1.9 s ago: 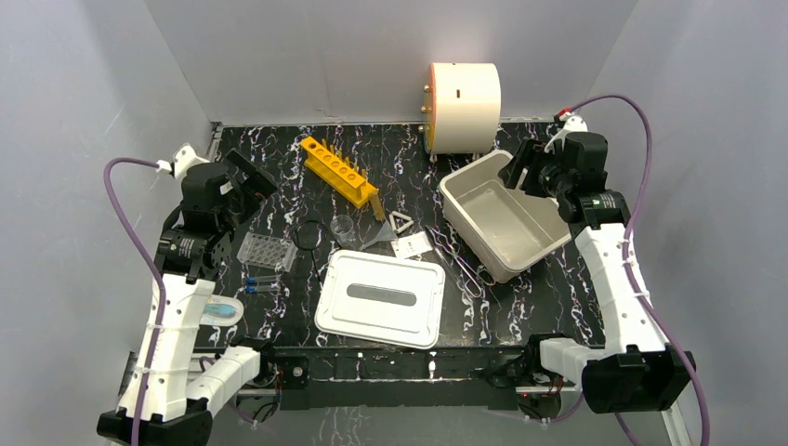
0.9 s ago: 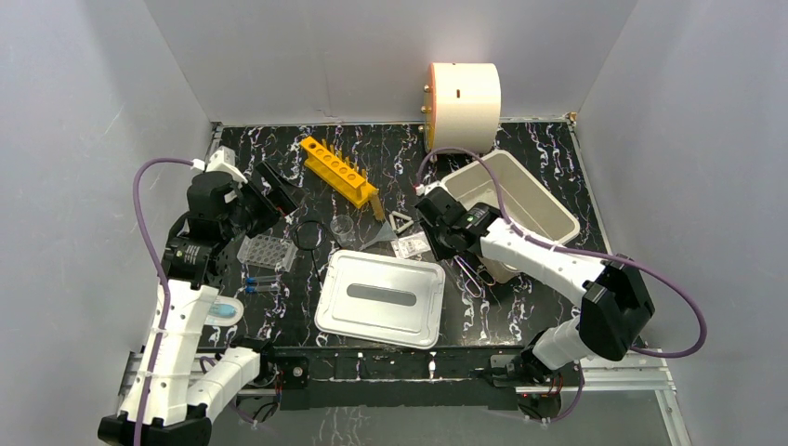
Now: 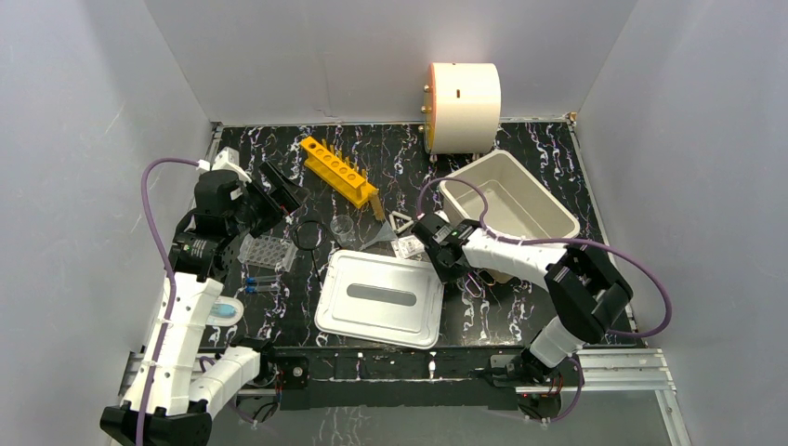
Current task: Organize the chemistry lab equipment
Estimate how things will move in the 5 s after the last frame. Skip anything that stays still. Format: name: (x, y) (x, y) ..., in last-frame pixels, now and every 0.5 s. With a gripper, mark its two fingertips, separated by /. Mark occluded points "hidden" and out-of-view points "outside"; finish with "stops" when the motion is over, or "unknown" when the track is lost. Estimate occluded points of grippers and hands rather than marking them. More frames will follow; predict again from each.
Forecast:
clear glass test tube: hidden hidden hidden hidden (419, 254) (394, 259) (384, 261) (380, 261) (352, 206) (326, 153) (318, 128)
robot's left gripper: (279, 212)/(308, 190) (279, 212)/(308, 191) (279, 213)/(307, 191) (295, 214)/(319, 194) (333, 219)/(352, 195) (359, 220)/(373, 208) (365, 224)/(371, 220) (364, 224)/(368, 222) (333, 170)/(338, 168) (306, 123)/(313, 121) (288, 108)/(294, 107)
robot's right gripper: (450, 278)/(460, 273) (448, 281)/(459, 276) (450, 274)/(456, 271) (440, 255)/(446, 253) (408, 246)/(413, 244) (380, 244)/(384, 242) (369, 246)/(373, 244) (365, 246)/(374, 240) (370, 222)/(391, 215) (388, 203)/(409, 197) (388, 195)/(409, 189)

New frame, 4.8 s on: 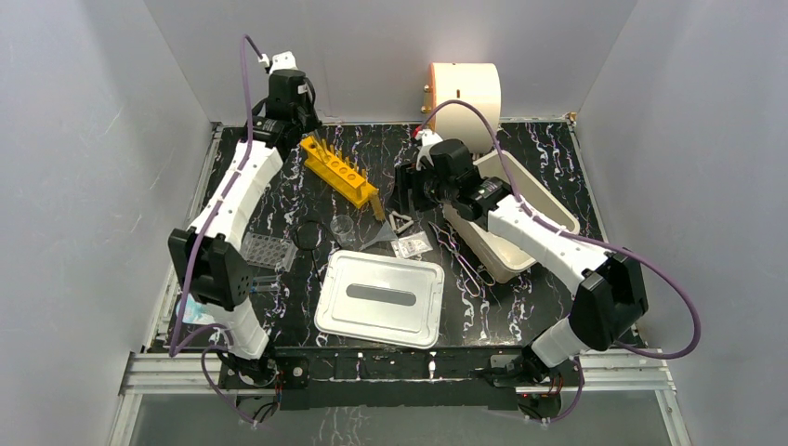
clear glass test tube: (320, 137) (315, 118) (311, 121) (308, 127) (307, 130) hidden (307, 132) stops
robot's left gripper: (303, 117)/(309, 115) (290, 106)/(296, 105) (295, 104)/(301, 102) (297, 114)/(303, 113) (302, 125)/(308, 124) (302, 127)/(308, 126) (300, 128)/(310, 127) (284, 106)/(319, 101) (286, 159)/(319, 148) (305, 192)/(333, 176) (311, 192)/(338, 175)
robot's right gripper: (388, 203)/(409, 197) (389, 192)/(410, 187) (395, 189)/(416, 184) (399, 194)/(420, 190) (394, 193)/(413, 188) (391, 190)/(410, 185) (392, 190)/(411, 185) (396, 193)/(417, 189) (398, 196)/(419, 193) (381, 223)/(400, 220) (384, 226)/(391, 225)

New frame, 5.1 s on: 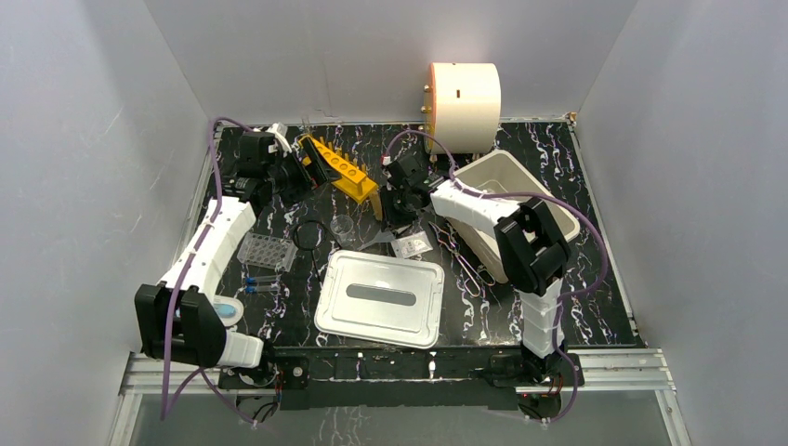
clear plastic funnel: (382, 235) (384, 217) (406, 169) hidden hidden (489, 212) (488, 218) (488, 225) hidden hidden hidden
robot's left gripper: (313, 192)/(340, 175) (315, 186)/(342, 168) (308, 167)/(336, 150) (316, 168)/(343, 150) (317, 168)/(344, 150) (318, 168)/(345, 149) (319, 160)/(346, 141) (318, 162)/(345, 144) (293, 165)/(323, 145) (280, 173)/(311, 152) (279, 175)/(311, 154)
robot's right gripper: (383, 229)/(387, 229) (386, 213)/(386, 213) (440, 149)/(440, 149) (499, 165)/(499, 165) (484, 195)/(484, 195) (480, 201)/(480, 201) (480, 193)/(490, 193) (471, 143)/(489, 142) (380, 193)/(399, 187) (380, 229)/(387, 226) (380, 225)/(385, 224)

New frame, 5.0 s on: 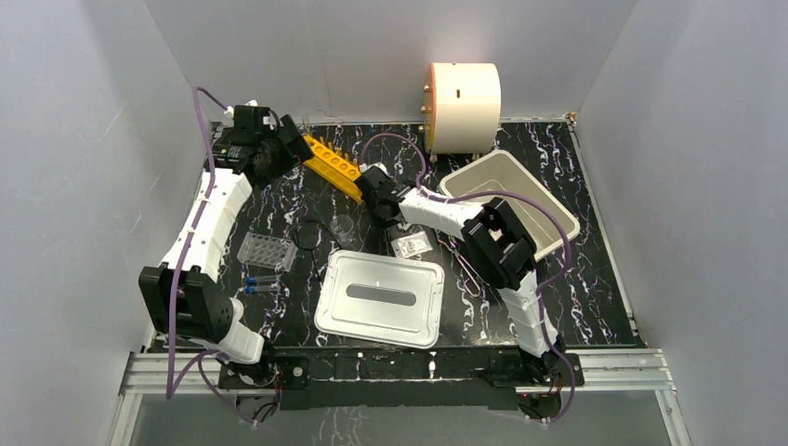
brown bristle brush: (379, 213) (376, 206) (375, 191) (426, 145) (496, 158) (496, 187) (480, 222) (480, 234) hidden hidden hidden
robot's left gripper: (279, 175)/(311, 154) (279, 175)/(311, 155) (281, 172)/(312, 152) (283, 172)/(314, 153) (294, 178)/(323, 158) (296, 177)/(326, 157) (295, 177)/(325, 157) (294, 173)/(324, 153) (292, 173)/(323, 156) (291, 176)/(322, 159) (286, 179)/(317, 161)
robot's right gripper: (380, 225)/(386, 223) (384, 222)/(384, 222) (386, 195)/(386, 195) (444, 167)/(444, 167) (505, 186)/(505, 186) (500, 214)/(500, 214) (489, 235)/(489, 235) (482, 235)/(491, 230) (478, 177)/(495, 172) (384, 182)/(401, 173) (388, 215)/(403, 209)

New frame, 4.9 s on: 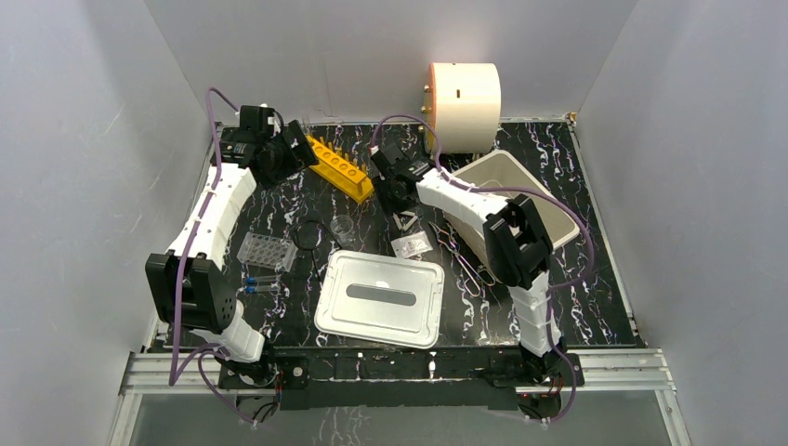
white clay triangle: (404, 219) (404, 219) (404, 219) hidden hidden hidden (508, 209) (505, 216) (507, 223) (507, 223) hidden
robot's left gripper: (286, 179)/(317, 161) (286, 182)/(317, 164) (286, 182)/(317, 164) (272, 166)/(306, 149) (269, 165)/(303, 148) (277, 168)/(310, 151) (281, 170)/(313, 152) (287, 169)/(318, 150) (290, 167)/(321, 149) (287, 172)/(318, 153) (275, 168)/(307, 149)
robot's right gripper: (389, 215)/(401, 210) (395, 222)/(404, 219) (397, 220)/(399, 219) (384, 175)/(386, 175) (431, 134)/(433, 134) (501, 176)/(503, 176) (509, 206)/(511, 206) (507, 211)/(509, 210) (505, 202)/(522, 201) (455, 154)/(473, 152) (365, 201)/(387, 193)

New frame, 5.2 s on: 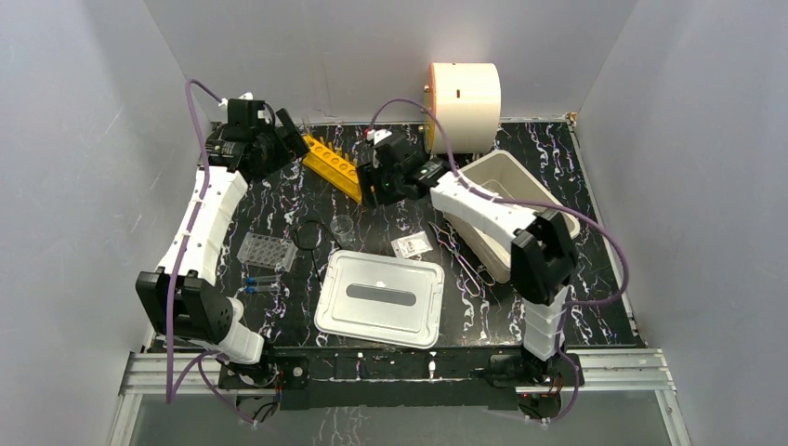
small glass beaker: (342, 228) (342, 228) (342, 228) (342, 227) (354, 211) (413, 183) (479, 174) (494, 191) stops
robot's left gripper: (275, 168)/(306, 149) (248, 171)/(282, 150) (241, 170)/(276, 149) (244, 172)/(278, 151) (247, 172)/(282, 151) (255, 171)/(289, 149) (271, 181)/(302, 159) (282, 188)/(312, 167) (284, 183)/(313, 161) (285, 184)/(313, 162) (290, 184)/(319, 162)
robot's right gripper: (364, 203)/(386, 195) (328, 213)/(357, 201) (328, 224)/(354, 212) (337, 233)/(355, 223) (340, 213)/(358, 202) (420, 148)/(444, 143) (499, 180)/(522, 183) (493, 189)/(514, 190) (487, 190)/(507, 191) (484, 192)/(510, 192) (486, 161)/(513, 163)

